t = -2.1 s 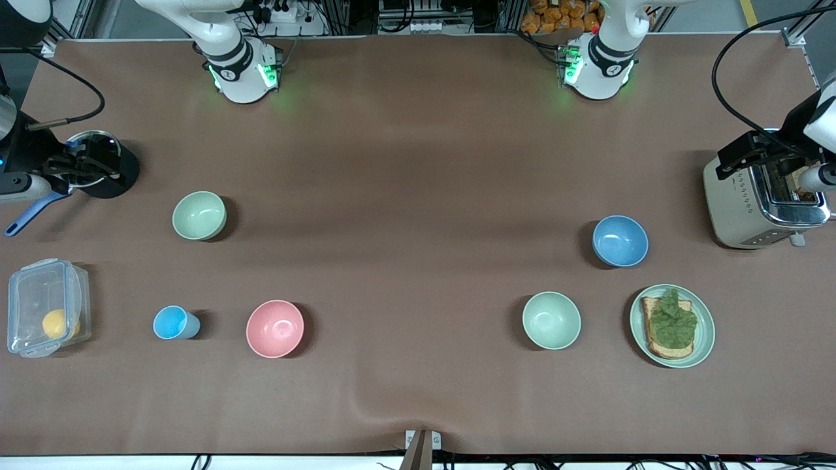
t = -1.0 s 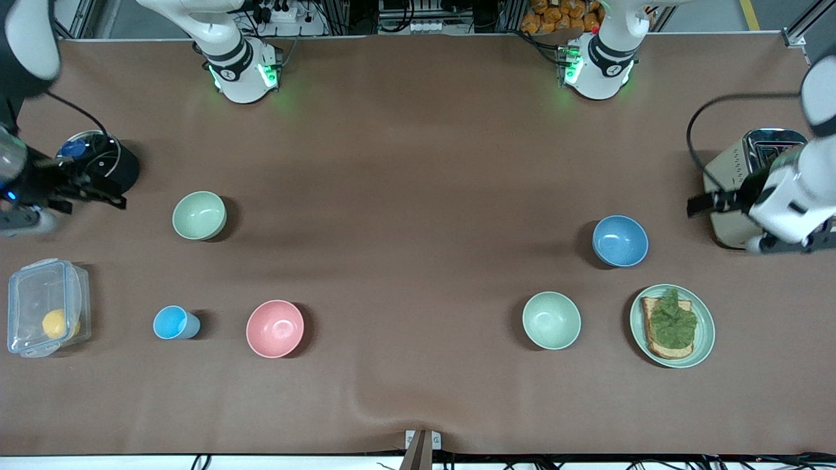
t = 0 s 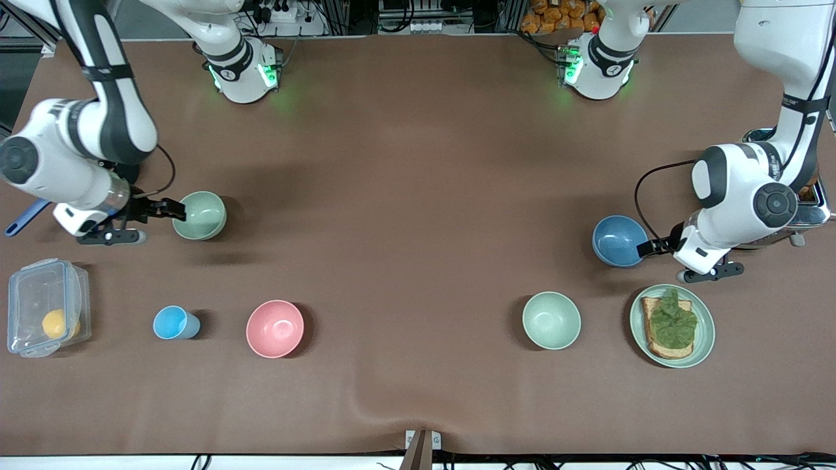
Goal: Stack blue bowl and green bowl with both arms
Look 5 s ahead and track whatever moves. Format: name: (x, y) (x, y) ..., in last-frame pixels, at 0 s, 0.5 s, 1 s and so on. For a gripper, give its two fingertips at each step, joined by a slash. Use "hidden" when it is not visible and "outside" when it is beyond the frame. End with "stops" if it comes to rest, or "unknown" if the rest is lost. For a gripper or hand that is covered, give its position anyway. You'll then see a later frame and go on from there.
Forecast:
green bowl: (199, 215) (202, 215) (205, 215) (211, 216) (247, 215) (325, 204) (393, 201) (424, 207) (436, 213) stops
blue bowl: (619, 242) (619, 242) (619, 242) (613, 247) (614, 257) (613, 265) (596, 266) (571, 266) (549, 267) (520, 257) (493, 230)
robot's left gripper: (643, 255)/(677, 248) (634, 248)/(667, 242) (628, 246)/(651, 242) (634, 245)/(636, 245) (638, 258)/(640, 257) (642, 265)/(644, 264) (624, 265)/(626, 265) (591, 261)/(593, 260) (576, 265)/(578, 265) (543, 255)/(545, 254) (518, 226)/(520, 226)
robot's right gripper: (146, 219)/(181, 218) (150, 226)/(180, 220) (180, 226)/(190, 224) (189, 219)/(191, 219) (227, 213)/(228, 213) (306, 198)/(307, 199) (376, 190)/(377, 191) (413, 198)/(414, 199) (414, 203)/(421, 209) (394, 199)/(412, 223) (393, 201)/(397, 233)

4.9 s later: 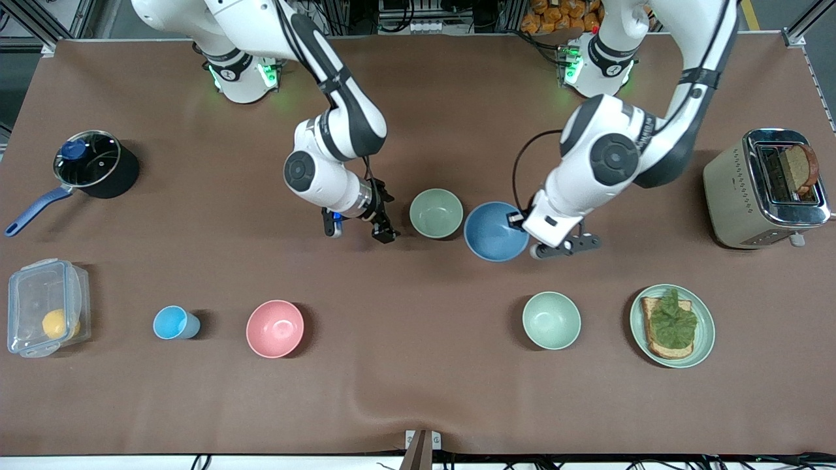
blue bowl: (496, 231) (468, 218) (447, 210) (439, 210) stops
robot's left gripper: (523, 229)/(525, 228) (493, 211)/(495, 211) (467, 201)/(468, 201) (462, 203)/(464, 203) (458, 203)/(460, 202) (455, 204)/(457, 204) (445, 211)/(465, 205) (485, 229)/(519, 215) (608, 228)/(649, 208) (686, 217)/(736, 209) (710, 198)/(761, 194)
robot's right gripper: (391, 201)/(397, 233) (399, 204)/(400, 236) (400, 204)/(401, 236) (400, 204)/(401, 236) (400, 204)/(402, 235) (400, 204)/(402, 235) (400, 204)/(402, 235) (392, 202)/(396, 234) (344, 193)/(353, 226) (281, 185)/(297, 218) (188, 187)/(214, 213)

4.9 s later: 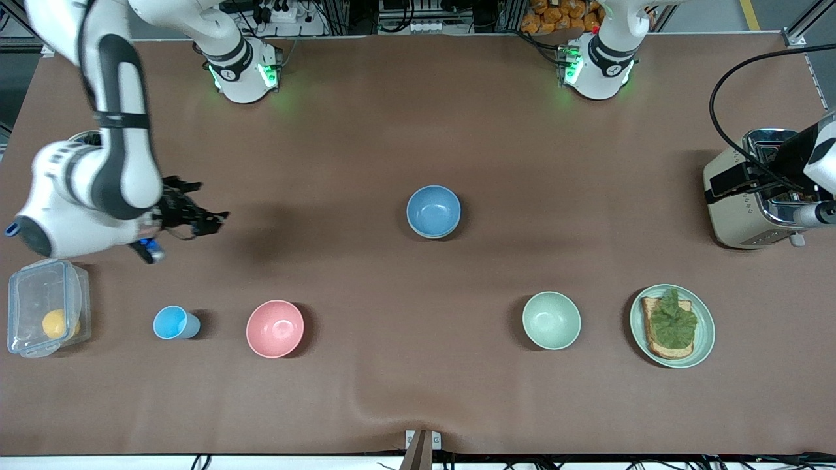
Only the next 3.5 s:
robot's left gripper: (709, 199)/(760, 195) (729, 183)/(784, 179) (732, 174)/(788, 170) (729, 158)/(785, 155) (712, 157)/(769, 156) (705, 157)/(762, 156) stops
robot's right gripper: (199, 187)/(225, 213) (139, 192)/(172, 210) (111, 191)/(153, 202) (91, 193)/(134, 204) (99, 193)/(143, 203) stops

